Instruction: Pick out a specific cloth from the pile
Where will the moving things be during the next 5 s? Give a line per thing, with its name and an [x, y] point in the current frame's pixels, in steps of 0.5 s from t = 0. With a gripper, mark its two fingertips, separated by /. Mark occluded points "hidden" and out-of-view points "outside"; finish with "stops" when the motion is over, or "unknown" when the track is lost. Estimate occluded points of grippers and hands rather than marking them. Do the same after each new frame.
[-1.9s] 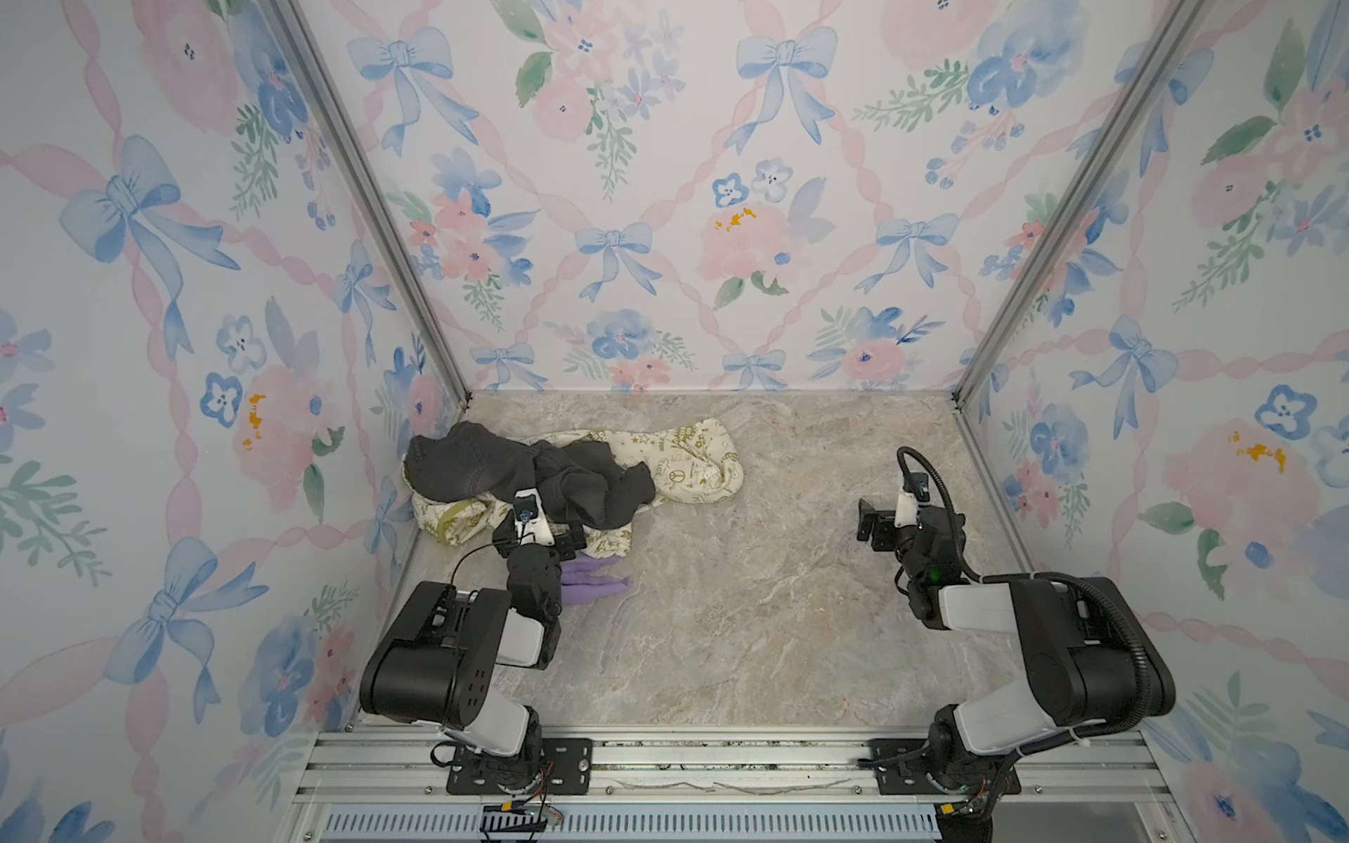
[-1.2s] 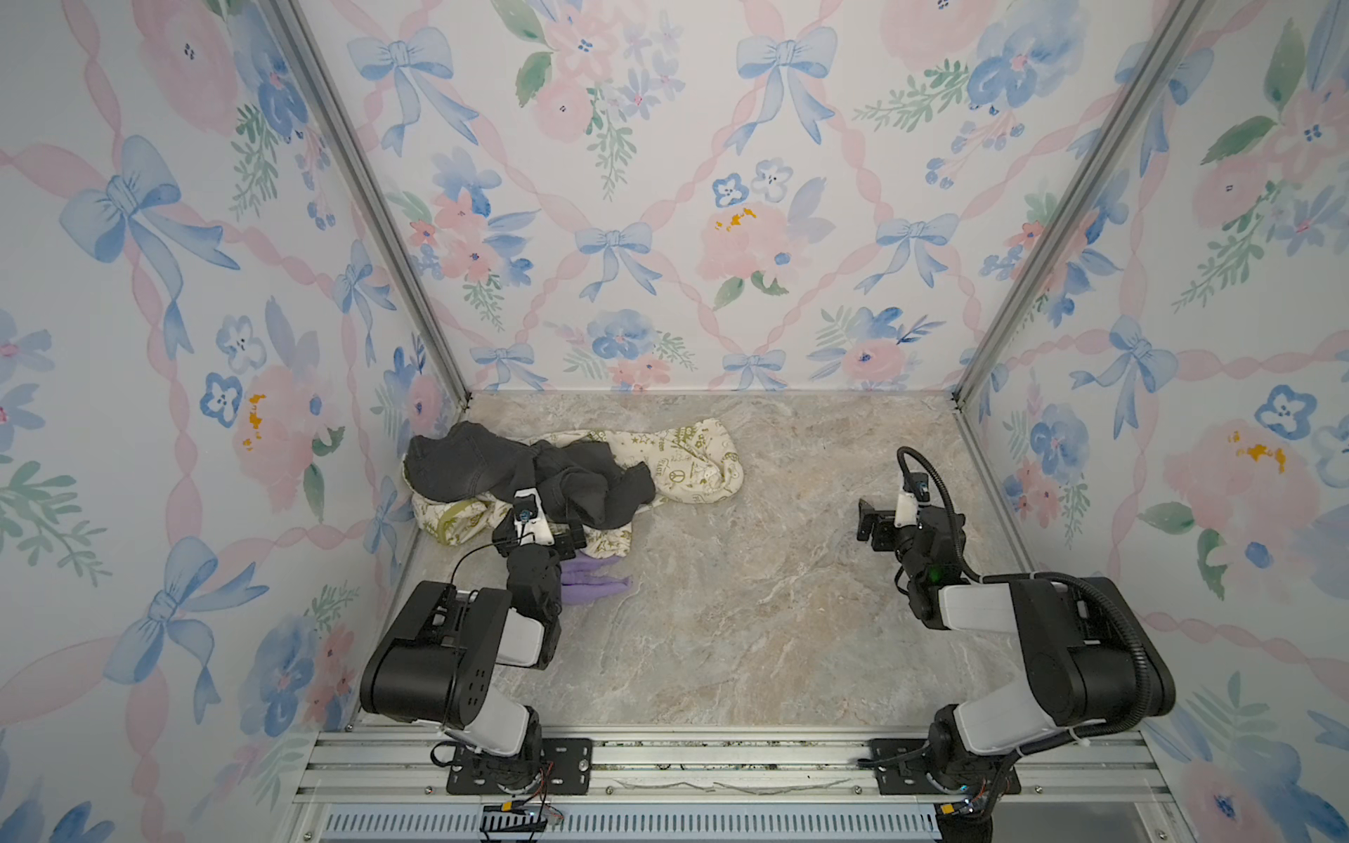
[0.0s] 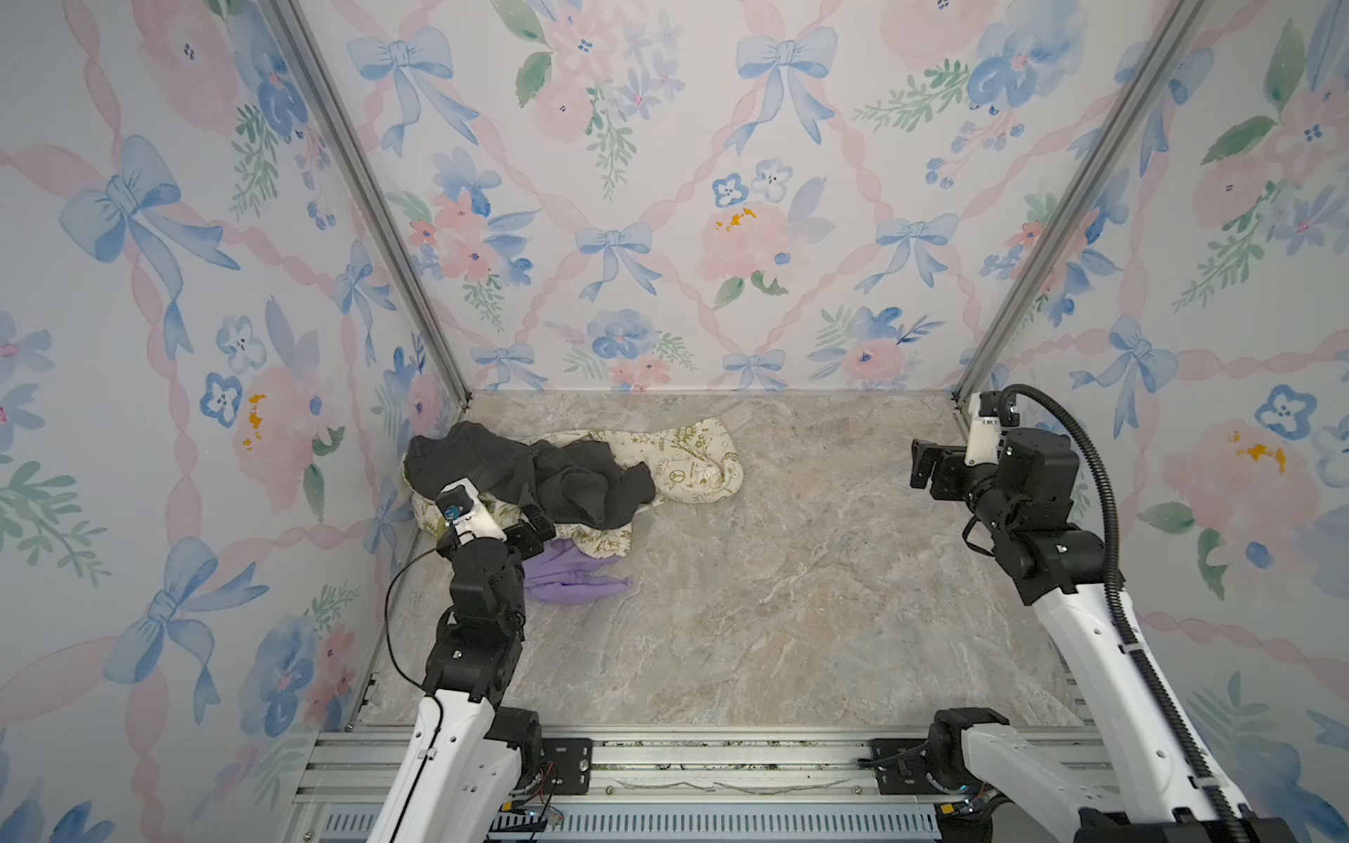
purple cloth: [565, 569] [565, 569] [565, 569] [565, 569] [566, 566] [566, 551] [565, 521] [565, 494] [570, 479] [594, 459] [632, 472]
robot's left gripper: [468, 512]/[528, 487] [511, 536]/[554, 511] [524, 592]/[558, 565] [538, 614]/[562, 595] [551, 590]/[553, 589] [552, 524]/[554, 523] [544, 471]/[546, 469] [541, 426]/[543, 425] [559, 389]/[561, 388] [554, 318]/[557, 318] [620, 318]/[621, 317]
robot's right gripper: [916, 443]/[981, 446] [890, 474]/[947, 478] [831, 504]/[883, 497] [798, 507]/[847, 495] [785, 511]/[834, 497] [761, 516]/[810, 497] [731, 513]/[779, 490] [707, 510]/[753, 483] [691, 496]/[738, 466] [682, 477]/[730, 446] [713, 457]/[765, 425]

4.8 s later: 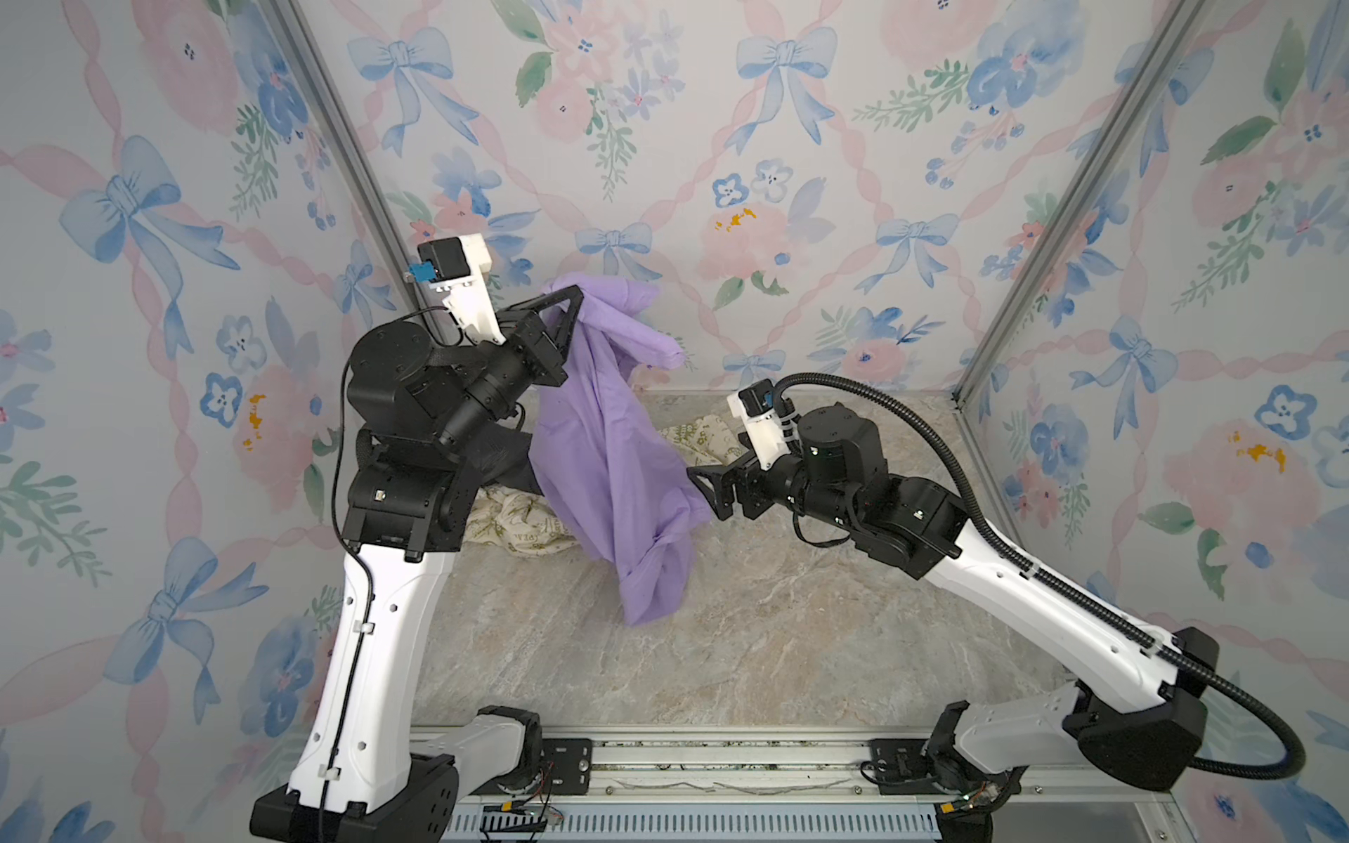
purple cloth: [620, 451] [651, 504] [658, 512] [658, 512] [666, 518] [765, 508] [817, 476] [869, 445] [887, 449] [874, 482] [868, 495]
robot's left gripper: [576, 293]/[578, 293] [683, 391]/[685, 390] [720, 410]/[722, 410] [724, 407]/[726, 407] [671, 384]/[714, 380] [653, 376]/[706, 370] [661, 385]/[713, 378] [655, 382]/[708, 374] [638, 383]/[691, 374] stops
robot's right gripper: [689, 471]/[739, 438] [741, 450]/[795, 425] [748, 458]/[787, 441] [735, 443]/[737, 442] [795, 398]/[797, 397] [920, 355]/[922, 355] [1010, 313]/[1012, 313] [1015, 233]/[1017, 234] [978, 326]/[980, 327] [996, 434]/[1041, 467] [880, 437]/[929, 452]

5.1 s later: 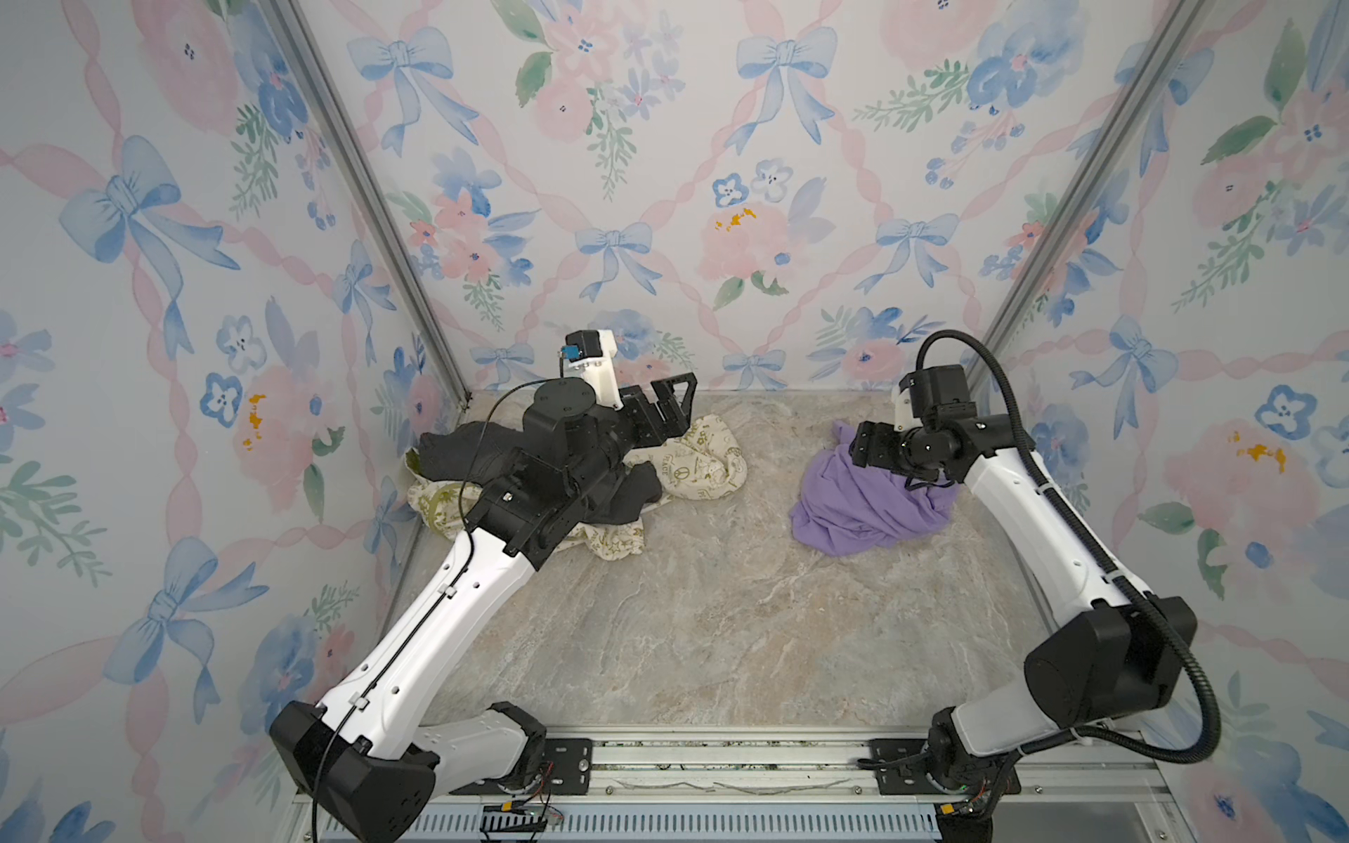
purple cloth: [868, 495] [866, 497] [856, 483] [899, 435] [911, 481] [911, 485] [911, 485] [911, 485] [911, 485] [911, 485] [915, 468]
robot's left gripper: [640, 389]/[692, 378] [622, 393]/[675, 385] [595, 394]/[649, 386] [594, 393]/[648, 387] [596, 395]/[650, 388] [593, 400]/[646, 392] [565, 418]/[623, 408] [560, 421]/[619, 412] [543, 450]/[604, 443] [541, 446]/[601, 439] [532, 446]/[594, 438]
robot's right gripper: [853, 449]/[900, 460] [818, 496]/[841, 499] [839, 441]/[841, 441] [970, 341]/[972, 342] [911, 456]/[948, 471] [927, 409]/[973, 429] [937, 399]/[990, 419] [935, 415]/[993, 435] [925, 442]/[983, 459] [929, 481]/[978, 501] [941, 459]/[943, 460]

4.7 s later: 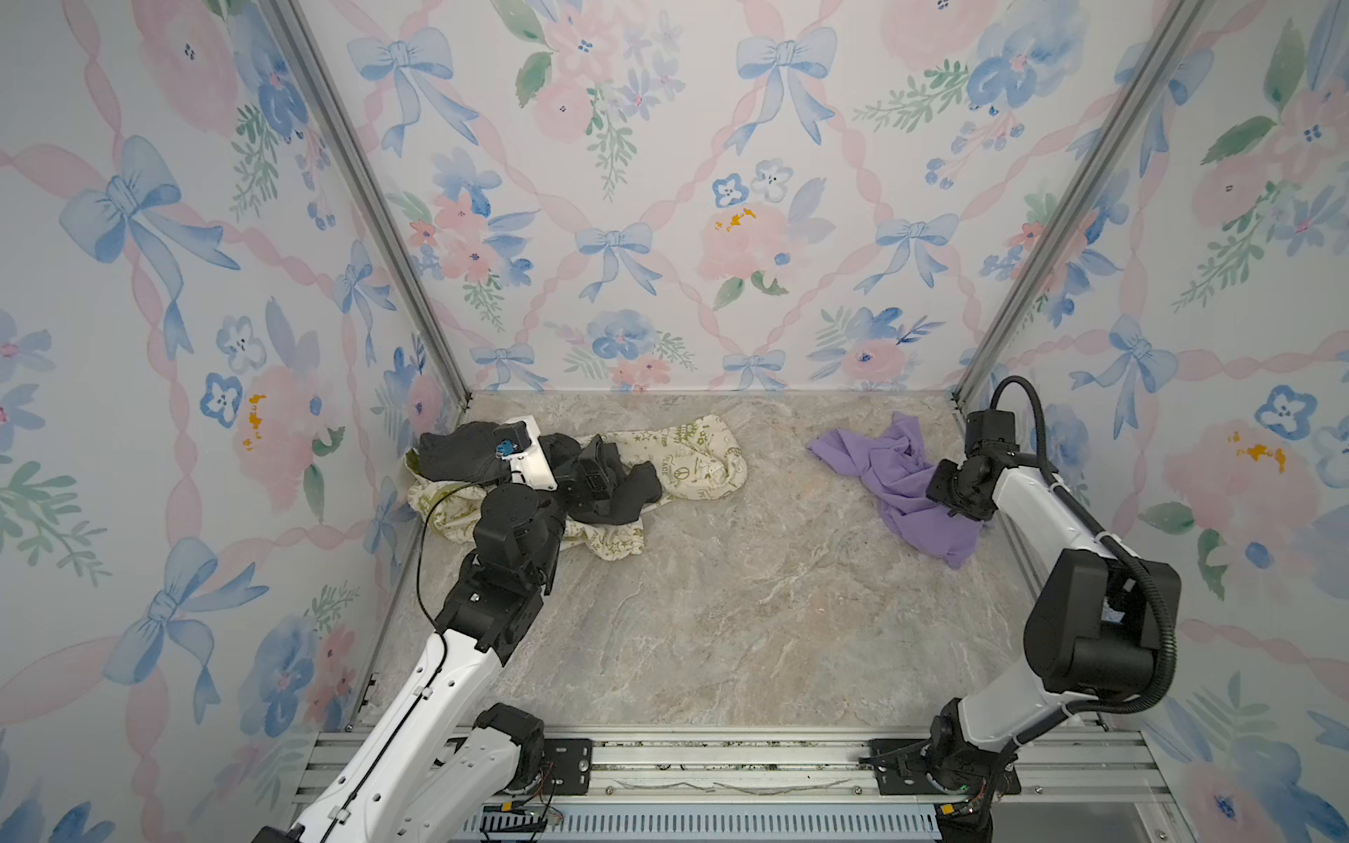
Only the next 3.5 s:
purple cloth: [911, 485] [919, 453] [899, 459] stops
robot's left gripper: [537, 446]/[598, 438] [532, 446]/[593, 437] [532, 444]/[593, 435] [538, 463]/[598, 455] [517, 522]/[573, 512] [512, 528]/[566, 519] [521, 509]/[574, 504] [531, 509]/[583, 509]
robot's right gripper: [936, 492]/[960, 503] [950, 382]/[951, 383] [921, 405]/[941, 413] [902, 491]/[953, 508] [904, 518]/[954, 534] [901, 525]/[952, 537] [874, 501]/[924, 505] [866, 506]/[916, 507]

